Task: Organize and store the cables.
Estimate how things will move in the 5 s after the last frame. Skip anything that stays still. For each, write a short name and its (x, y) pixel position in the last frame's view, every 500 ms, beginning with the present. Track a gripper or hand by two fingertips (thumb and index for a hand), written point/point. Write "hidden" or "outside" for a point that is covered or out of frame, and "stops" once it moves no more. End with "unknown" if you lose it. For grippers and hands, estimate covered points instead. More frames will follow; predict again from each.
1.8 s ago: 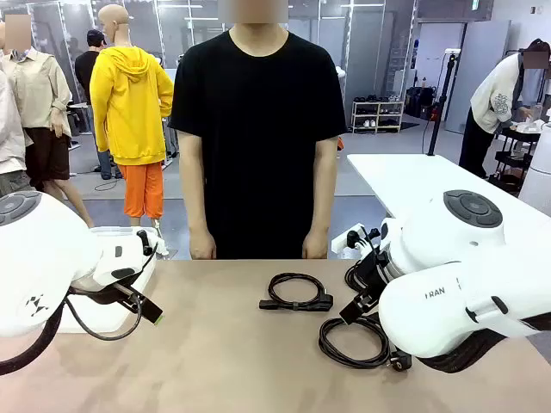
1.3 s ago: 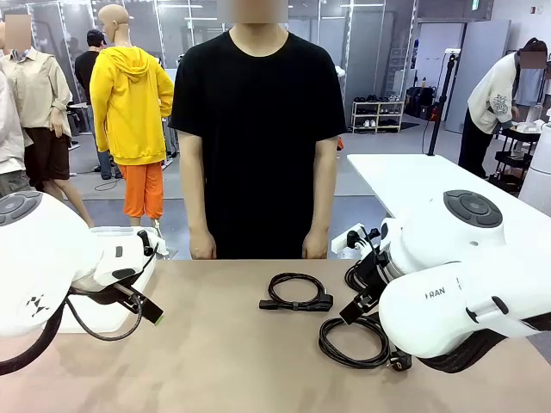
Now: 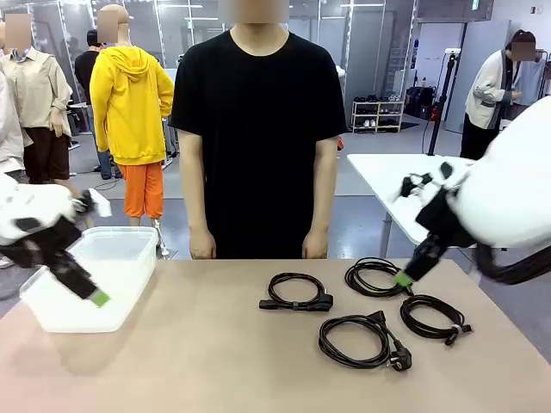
large coiled black power cord: (363, 342) (363, 342) (363, 342) (363, 342) (363, 341) (366, 333) (356, 268) (332, 203) (342, 193) (366, 182) (370, 174)
hand on the left: (214, 257)/(208, 266) (214, 257)/(208, 266) (218, 256)/(212, 265) (225, 251)/(220, 258) (232, 244)/(229, 249) (234, 238)/(230, 244) (231, 250)/(226, 257) (271, 248)/(268, 257) (345, 203)/(343, 216) (381, 178)/(386, 192) (391, 160)/(402, 172)
hand on the right: (304, 256)/(311, 266) (305, 256)/(312, 266) (307, 256)/(314, 265) (343, 281)/(358, 291) (372, 308)/(394, 319) (374, 324)/(395, 330) (348, 262)/(360, 273) (309, 200)/(317, 212) (340, 187)/(347, 194) (370, 172)/(378, 179) (373, 157)/(382, 162)
robot's left gripper: (98, 303)/(83, 280) outside outside outside outside outside outside outside outside outside outside
robot's right gripper: (423, 254)/(405, 279) (513, 238)/(510, 267) outside stops

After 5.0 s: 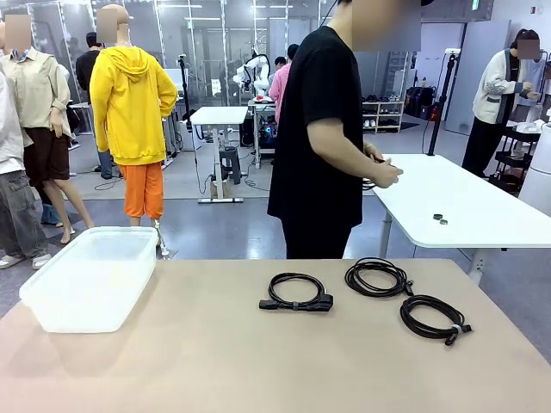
large coiled black power cord: (370, 174) (383, 170) hidden hidden hidden hidden hidden hidden hidden hidden hidden
hand on the left: (391, 160)/(402, 172) (426, 215)/(437, 214) outside outside outside outside outside (391, 157)/(398, 163) (389, 156)/(396, 162) (387, 154)/(395, 160) (386, 151)/(394, 157)
hand on the right: (373, 157)/(382, 162) outside outside outside outside outside outside (386, 155)/(397, 156) (385, 153)/(396, 155) (386, 150)/(397, 151) (387, 147)/(398, 147)
robot's right gripper: outside (502, 212)/(515, 252) (364, 239)/(379, 274) (324, 260)/(335, 292) (326, 261)/(337, 293) (321, 264)/(329, 295) (304, 279)/(306, 307) (293, 291)/(296, 318) (294, 297)/(296, 322) (294, 310)/(294, 312) (295, 308)/(295, 311)

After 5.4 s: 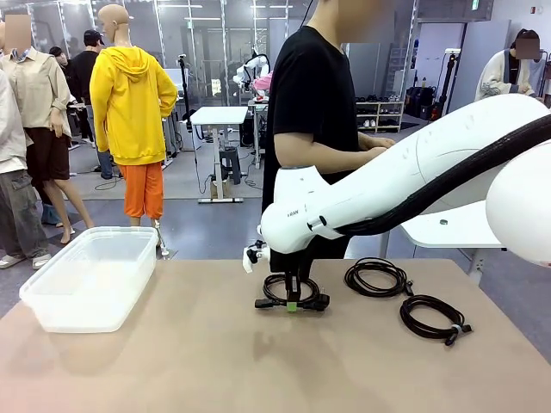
small coiled black power cord: (292, 293) (265, 299) (239, 304) (227, 307) stops
hand on the left: (385, 149)/(393, 155) outside outside outside outside outside outside outside (400, 148)/(404, 160) (399, 150)/(403, 160) (399, 153)/(403, 161)
hand on the right: (387, 145)/(397, 145) (382, 140)/(392, 141) (378, 135)/(387, 138) (380, 134)/(390, 136) (386, 135)/(396, 135) outside outside outside (392, 144)/(403, 150) (391, 145)/(402, 152) (392, 146)/(403, 156)
robot's left gripper: outside outside outside outside outside outside outside (14, 267)/(22, 229) (117, 271)/(123, 236) (183, 289)/(186, 256) (210, 311)/(213, 277)
robot's right gripper: (291, 303)/(291, 307) (270, 286)/(269, 291) (230, 304)/(230, 309) (222, 318)/(221, 324) (221, 307)/(217, 326) (234, 280)/(227, 303) (283, 256)/(278, 278) (356, 259)/(351, 284) (429, 267)/(425, 290) (497, 281)/(509, 313) (524, 294)/(537, 336)

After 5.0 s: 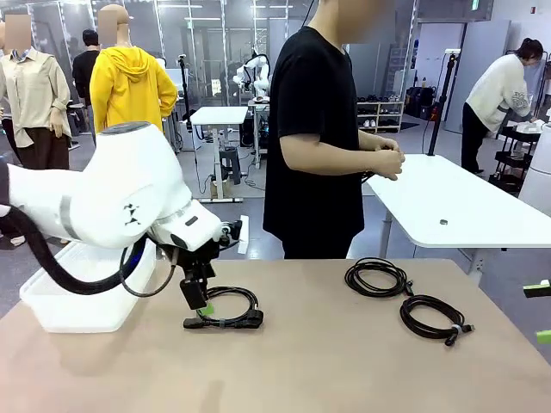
small coiled black power cord: (225, 308) (225, 308) (225, 308) (225, 308) (225, 308) (225, 308) (225, 308) (225, 308) (226, 304) (223, 287) (214, 256)
large coiled black power cord: (378, 168) (389, 172) (397, 173) (400, 170) (387, 165) (375, 228) (362, 290) (354, 328) stops
hand on the left: (399, 153)/(403, 161) (401, 163)/(406, 176) (398, 169)/(405, 186) (387, 168)/(395, 188) (370, 171)/(375, 184) (349, 229)/(360, 235) (328, 287)/(345, 286) (321, 295)/(332, 295) (315, 255)/(309, 264) (286, 255)/(279, 264) (273, 252)/(268, 258)
hand on the right: (392, 146)/(403, 156) (396, 158)/(407, 162) (401, 164)/(413, 168) (405, 162)/(416, 170) (392, 162)/(403, 168) (380, 181)/(389, 187) (369, 201)/(376, 206) (362, 219)/(368, 224) (362, 229)/(368, 233) outside (390, 243)/(401, 251)
robot's left gripper: (210, 311)/(213, 277) (214, 315)/(219, 282) (212, 323)/(216, 291) (214, 322)/(218, 290) (214, 335)/(220, 303) (216, 332)/(221, 304) (225, 331)/(228, 314) (226, 330)/(227, 322) (228, 326)/(228, 321) (228, 291)/(229, 286) (212, 270)/(213, 264)

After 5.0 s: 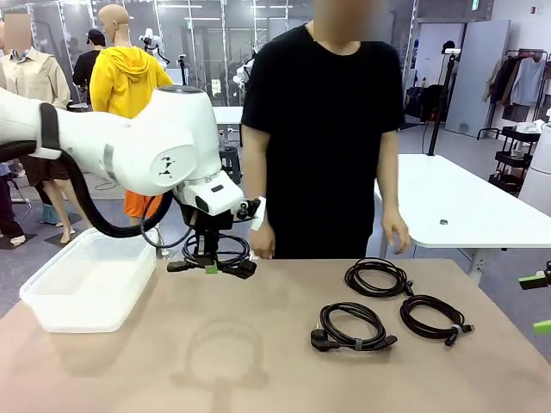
small coiled black power cord: (214, 256) (140, 243) (108, 248) (82, 252) (83, 255) (88, 261) (93, 280) (95, 289) stops
thin coiled black cable: (378, 278) (378, 279) (373, 264) (358, 241) (310, 191) (301, 176) (331, 159) (369, 150) (391, 149) (404, 148) (407, 147)
hand on the left: (273, 252)/(268, 258) (289, 221)/(286, 228) (282, 228)/(278, 235) (278, 230)/(277, 237) (291, 210)/(298, 220) (303, 173)/(317, 184) (336, 152)/(346, 165) (377, 143)/(385, 153) (404, 143)/(412, 153) (423, 141)/(429, 150) (428, 135)/(434, 142)
hand on the right: (390, 243)/(401, 251) (394, 281)/(416, 285) (389, 264)/(404, 271) (372, 241)/(382, 250) (320, 197)/(327, 208) (312, 175)/(317, 183) (336, 151)/(341, 161) (376, 142)/(382, 151) (401, 142)/(409, 150) (415, 141)/(427, 147) (420, 136)/(431, 142)
robot's left gripper: (212, 270)/(213, 264) (142, 257)/(146, 250) (67, 268)/(73, 261) (71, 270)/(76, 263) (73, 271)/(78, 264) (79, 275)/(83, 269) (81, 292)/(96, 275) (83, 285)/(102, 263) stops

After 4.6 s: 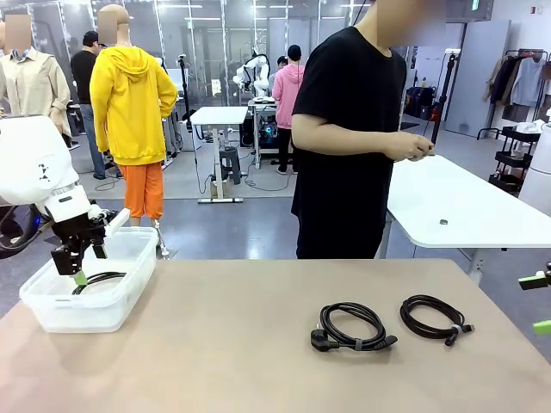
thin coiled black cable: (406, 148) (408, 146) (409, 145) (407, 151) (407, 155) (415, 154) (427, 153) (418, 151) (414, 149) stops
hand on the left: (426, 141)/(432, 150) (428, 134)/(435, 140) (431, 126)/(437, 131) (436, 166)/(436, 174) (437, 207)/(438, 212) (437, 205)/(441, 207) (441, 163)/(440, 172) (437, 117)/(440, 131) (437, 118)/(440, 127) (432, 127)/(436, 132) (432, 131)/(435, 137)
hand on the right: (418, 141)/(430, 146) (420, 135)/(431, 141) (422, 129)/(432, 135) (416, 138)/(428, 140) (410, 144)/(423, 142) (416, 142)/(430, 139) (432, 138)/(446, 137) (431, 126)/(443, 133) (428, 125)/(437, 132) (424, 129)/(432, 136) (421, 132)/(431, 139)
robot's left gripper: (81, 284)/(102, 260) (81, 284)/(102, 260) (89, 251)/(101, 225) (88, 250)/(83, 223) (100, 260)/(89, 235) stops
robot's right gripper: (520, 288)/(534, 330) (520, 288)/(534, 330) (520, 288)/(534, 330) (520, 288)/(534, 330) (520, 288)/(534, 330) (520, 288)/(534, 330) (520, 288)/(534, 330) (468, 279)/(486, 319) (409, 293)/(426, 332) (372, 309)/(382, 343) (359, 330)/(363, 362)

